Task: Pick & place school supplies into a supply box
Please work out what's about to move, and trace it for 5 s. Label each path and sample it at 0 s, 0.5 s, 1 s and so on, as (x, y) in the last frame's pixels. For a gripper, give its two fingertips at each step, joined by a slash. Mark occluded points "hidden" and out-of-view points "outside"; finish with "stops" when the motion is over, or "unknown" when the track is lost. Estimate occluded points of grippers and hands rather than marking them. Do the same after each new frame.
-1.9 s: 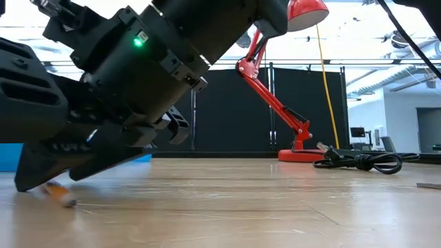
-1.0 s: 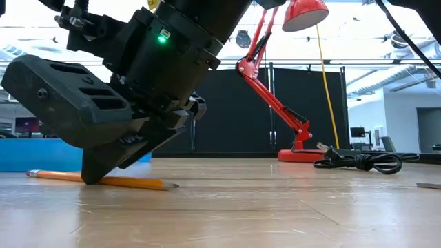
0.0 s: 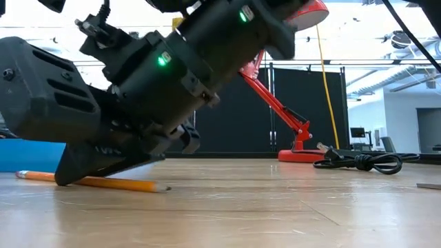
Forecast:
orange pencil: (92, 182) (88, 183) (88, 183) (81, 180) (92, 180) (112, 177) (108, 150) (97, 125) (93, 106) (99, 108) (98, 109)
robot's right gripper: outside/(131, 246) outside outside/(117, 245) outside (104, 204)/(105, 203) (93, 161)/(94, 161) (90, 133)/(91, 133) (77, 102)/(78, 102) (80, 92)/(81, 92) (82, 87)/(82, 87) (86, 97)/(86, 97)

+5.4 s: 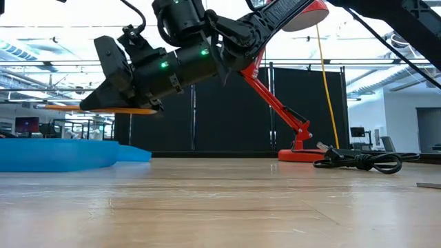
orange pencil: (97, 110) (100, 137) (97, 140) (97, 140) (97, 140) (98, 142) (98, 143) (97, 143) (96, 143) (91, 143) (90, 143)
robot's right gripper: (83, 95)/(85, 96) (80, 92)/(87, 96) (107, 93)/(108, 93) (153, 89)/(153, 89) (134, 110)/(134, 110) (157, 99)/(157, 99) (163, 115)/(163, 115) (156, 120)/(156, 120) (136, 125)/(136, 125) (121, 115)/(121, 115) (135, 126)/(135, 126)

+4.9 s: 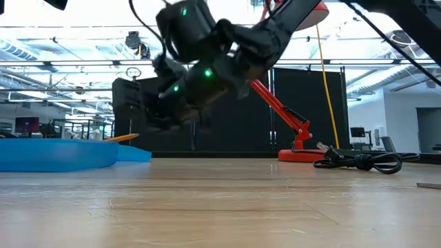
orange pencil: (91, 143) (84, 143) (81, 143) (78, 142) (76, 142) stops
robot's right gripper: (141, 119)/(141, 119) (129, 117)/(129, 117) (139, 124)/(139, 124) (119, 119)/(119, 119) (126, 115)/(126, 115) (118, 126)/(118, 126) (106, 118)/(106, 118) (116, 124)/(116, 124) (113, 117)/(113, 117) (116, 121)/(116, 121) (113, 123)/(113, 123)

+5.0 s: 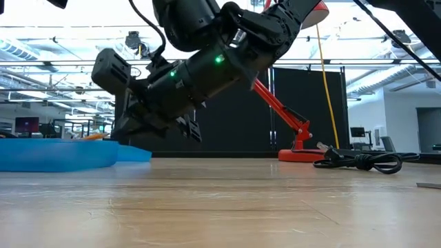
robot's left gripper: outside outside outside outside outside outside outside outside (92, 26)/(85, 21) (72, 89)/(64, 86) (77, 110)/(67, 108)
robot's right gripper: (113, 123)/(113, 123) (85, 101)/(85, 101) (85, 104)/(90, 106) (94, 116)/(104, 116) (99, 116)/(105, 116) (98, 115)/(103, 116) (97, 114)/(101, 116) (94, 107)/(94, 107) (107, 54)/(107, 54) (178, 43)/(178, 43) (193, 57)/(193, 57)

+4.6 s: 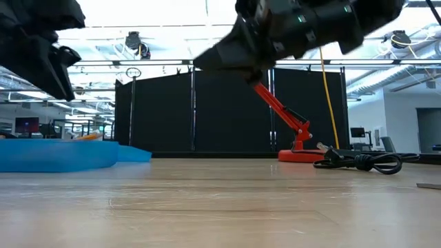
robot's left gripper: (73, 97)/(66, 96) (79, 117)/(67, 116) (89, 138)/(75, 139) (66, 147)/(64, 148) (63, 148)/(56, 149) (89, 108)/(80, 106) (50, 67)/(20, 54) outside outside outside outside
robot's right gripper: (187, 50)/(187, 50) (193, 58)/(193, 58) (193, 59)/(193, 59) (193, 60)/(193, 60) (193, 60)/(193, 60) (194, 57)/(194, 57) (194, 58)/(194, 59) (197, 68)/(197, 68) (199, 70)/(199, 70) (198, 90)/(198, 90) (196, 86)/(196, 86)

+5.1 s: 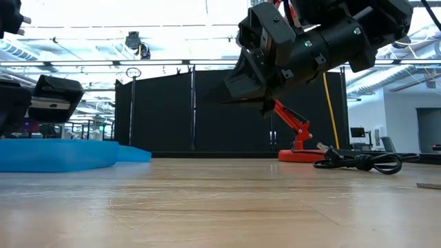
black pen: hidden hidden (12, 195) (8, 196) (1, 199) hidden hidden (67, 184) (97, 176) (122, 169) (123, 169)
robot's left gripper: outside outside outside (4, 167)/(4, 167) outside outside outside (81, 169)/(78, 169) (122, 160)/(122, 160) (123, 64)/(118, 62) outside
robot's right gripper: (197, 87)/(197, 87) (197, 87)/(197, 87) (196, 87)/(196, 87) (197, 87)/(197, 87) (197, 87)/(197, 87) (193, 73)/(193, 73) (193, 75)/(193, 75) (195, 78)/(195, 78) (195, 80)/(195, 80) (174, 106)/(179, 112) (137, 136)/(150, 139)

